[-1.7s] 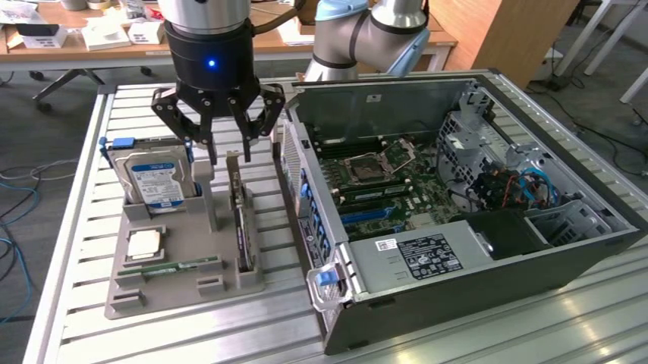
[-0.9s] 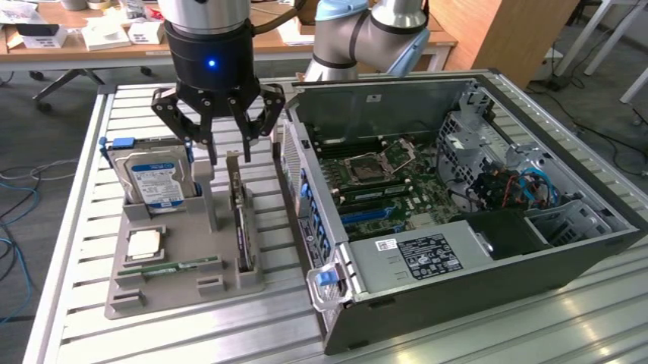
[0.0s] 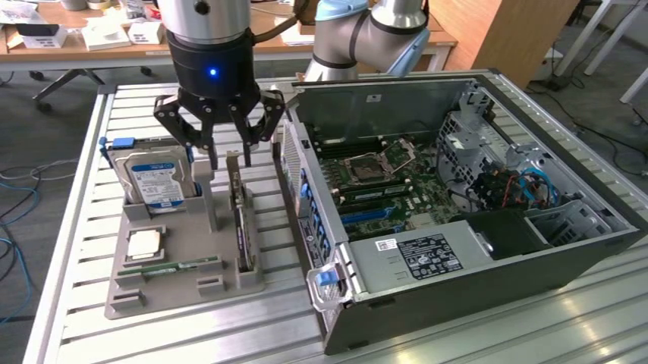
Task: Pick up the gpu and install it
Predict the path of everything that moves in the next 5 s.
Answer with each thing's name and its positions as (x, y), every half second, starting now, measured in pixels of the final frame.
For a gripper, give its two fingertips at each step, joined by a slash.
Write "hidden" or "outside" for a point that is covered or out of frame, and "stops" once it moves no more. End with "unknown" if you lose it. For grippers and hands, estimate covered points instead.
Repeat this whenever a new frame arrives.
gripper: (248, 164)/(218, 167) (249, 167)/(219, 170) (249, 168)/(219, 171) (249, 168)/(219, 171) (249, 172)/(220, 175) (249, 174)/(220, 177) (249, 178)/(221, 181) (250, 182)/(222, 185) (250, 186)/(222, 189) stops

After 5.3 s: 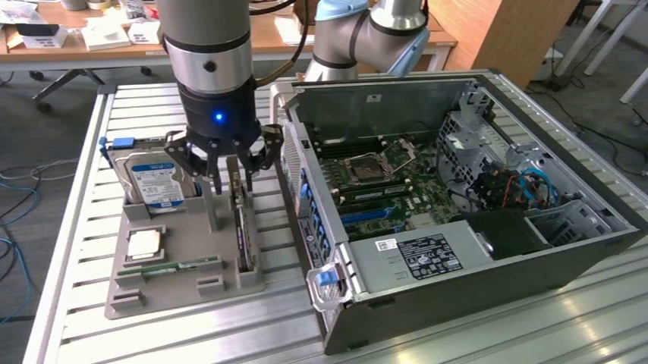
gripper: (250, 187)/(223, 190) (250, 188)/(223, 191) (251, 191)/(223, 194) (251, 191)/(224, 194) (251, 191)/(224, 194) (251, 191)/(224, 194) (251, 193)/(224, 196) (251, 196)/(224, 199) (251, 197)/(225, 201) (253, 208)/(226, 211) (253, 208)/(226, 212)

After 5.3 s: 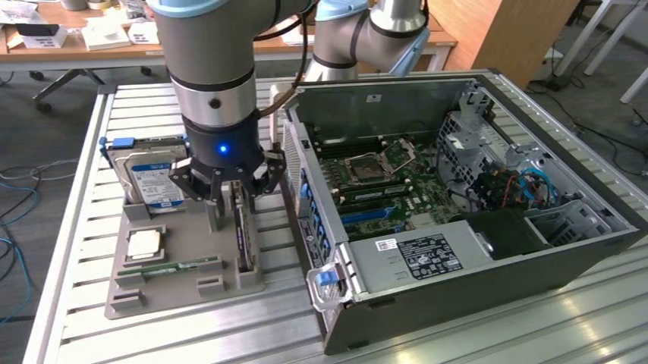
gripper: (254, 209)/(226, 212) (254, 212)/(227, 216) (254, 215)/(228, 219) (254, 218)/(228, 222) (255, 221)/(229, 224) (255, 223)/(229, 226) stops

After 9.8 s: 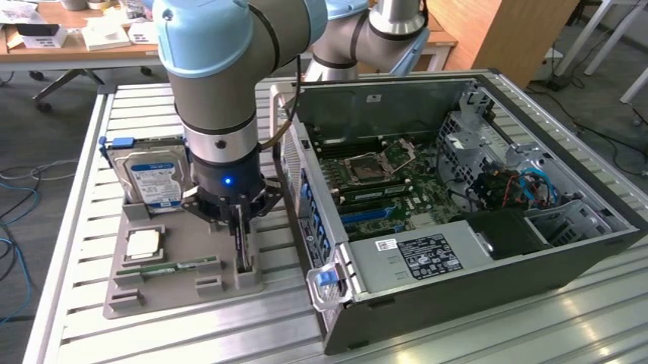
graphics card: (239, 219) (239, 219) (239, 219) (239, 219) (239, 219) (239, 217) (238, 215) (238, 211) (237, 207) (237, 203) (236, 197)
gripper: (248, 229)/(237, 230) (248, 229)/(237, 230) (248, 229)/(237, 230) (248, 229)/(237, 231) (248, 229)/(237, 231) (248, 227)/(237, 229) (247, 224)/(236, 225) (247, 220)/(235, 221) (246, 215)/(235, 217) (246, 210)/(234, 212) (245, 204)/(233, 206)

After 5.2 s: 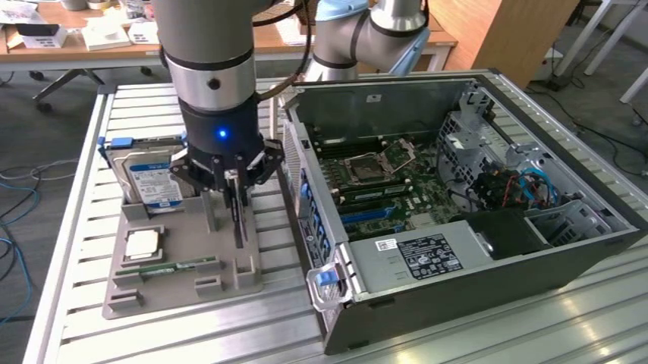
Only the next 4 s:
graphics card: (236, 195) (235, 190) (235, 185) (234, 181) (233, 177) (233, 173) (233, 169) (232, 167) (232, 164)
gripper: (245, 202)/(233, 204) (244, 196)/(232, 198) (243, 192)/(231, 194) (243, 188)/(230, 189) (243, 184)/(230, 186) (242, 180)/(229, 181) (241, 175)/(228, 177) stops

